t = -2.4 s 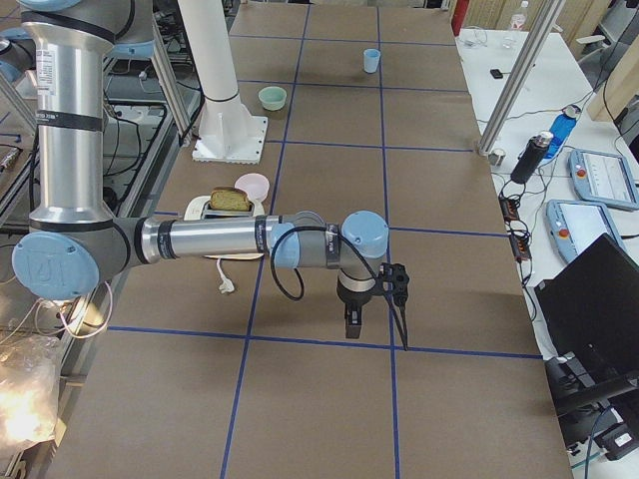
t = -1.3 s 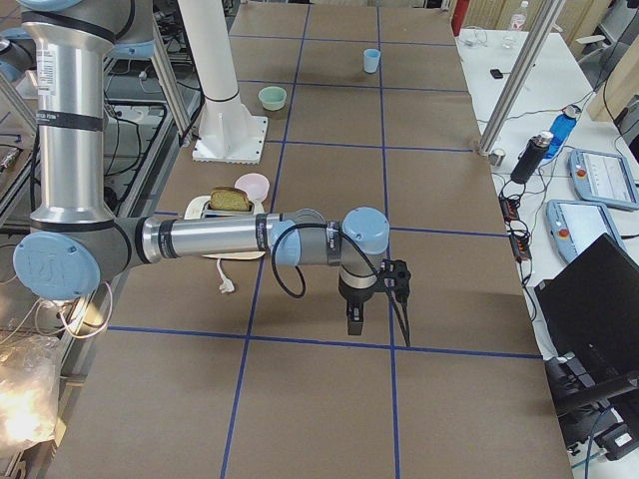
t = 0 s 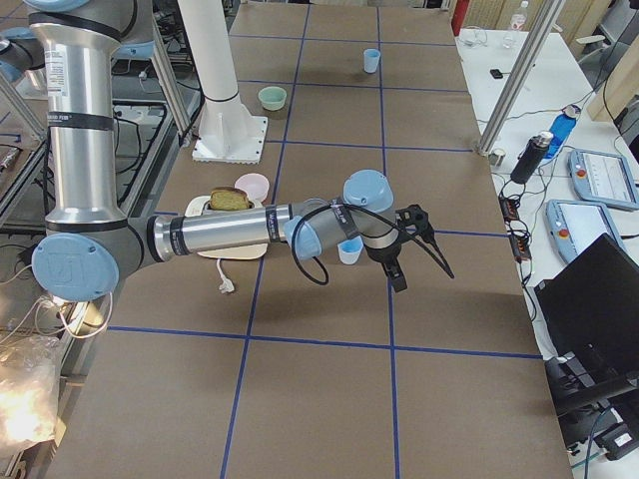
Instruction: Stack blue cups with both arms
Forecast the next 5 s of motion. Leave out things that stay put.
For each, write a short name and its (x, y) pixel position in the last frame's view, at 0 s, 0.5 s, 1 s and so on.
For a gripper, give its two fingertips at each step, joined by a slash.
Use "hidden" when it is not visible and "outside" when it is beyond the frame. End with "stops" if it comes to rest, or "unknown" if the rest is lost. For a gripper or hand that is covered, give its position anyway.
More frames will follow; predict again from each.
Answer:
light blue cup: (371, 61) (371, 61) (371, 61) (371, 61) (371, 61) (371, 61) (372, 60) (364, 80) (347, 116) (347, 129) (347, 138)
robot's left gripper: outside outside/(376, 6) (376, 14)/(374, 20) (374, 35)/(373, 42) (371, 45)/(370, 52) (369, 52)/(368, 55) (372, 48)/(371, 49) (359, 77)/(359, 77) (345, 109)/(345, 109) (345, 126)/(345, 127) (346, 129)/(346, 130)
robot's right gripper: (384, 258)/(398, 288) (385, 249)/(398, 278) (382, 251)/(395, 280) (381, 252)/(393, 281) (379, 253)/(391, 282) (377, 254)/(389, 283) (376, 255)/(388, 284) (373, 256)/(384, 285) (367, 254)/(379, 283) stops

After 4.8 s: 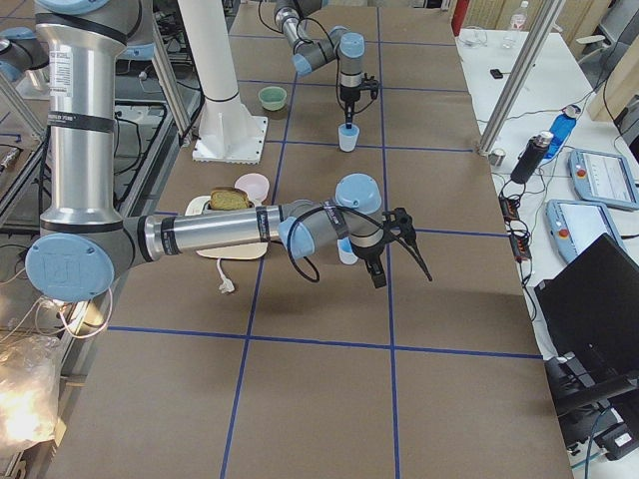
light blue cup: (349, 249) (349, 249) (349, 249) (349, 249) (349, 249) (349, 249) (349, 249) (349, 249) (355, 236) (365, 211) (371, 160)
robot's left gripper: (345, 129)/(345, 130) (347, 126)/(347, 129) (363, 86)/(361, 97) (388, 34)/(382, 44) outside/(381, 3) outside outside outside outside outside outside
robot's right gripper: (367, 254)/(378, 283) (367, 254)/(378, 283) (368, 251)/(378, 280) (371, 241)/(379, 271) (378, 223)/(384, 251) (372, 224)/(379, 249) (354, 234)/(362, 257) (344, 248)/(351, 267) (348, 255)/(348, 257) (362, 228)/(362, 229) (380, 160)/(380, 161)

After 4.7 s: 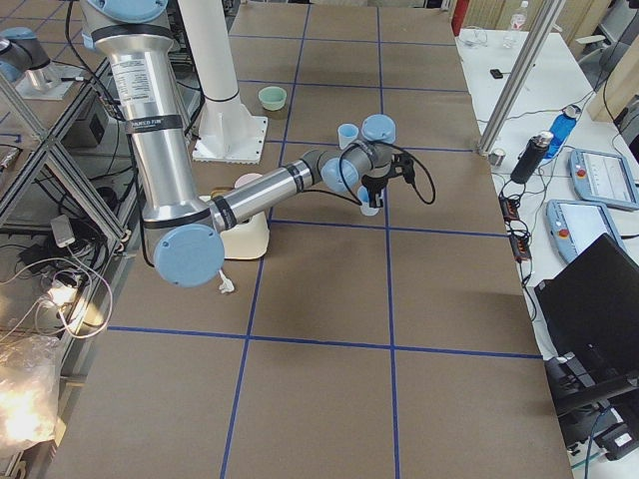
light blue cup: (369, 201) (372, 133) (363, 126) (353, 125) (346, 124) (346, 127) (347, 128) (347, 133) stops
robot's right gripper: (372, 205)/(372, 205) (374, 136)/(374, 137) (353, 117)/(353, 118) (345, 123)/(345, 123) (343, 126)/(343, 127) (345, 129)/(344, 130) (346, 129)/(345, 130) (352, 124)/(351, 133) (381, 125)/(384, 143) (407, 194)/(420, 216) (381, 272)/(392, 301)

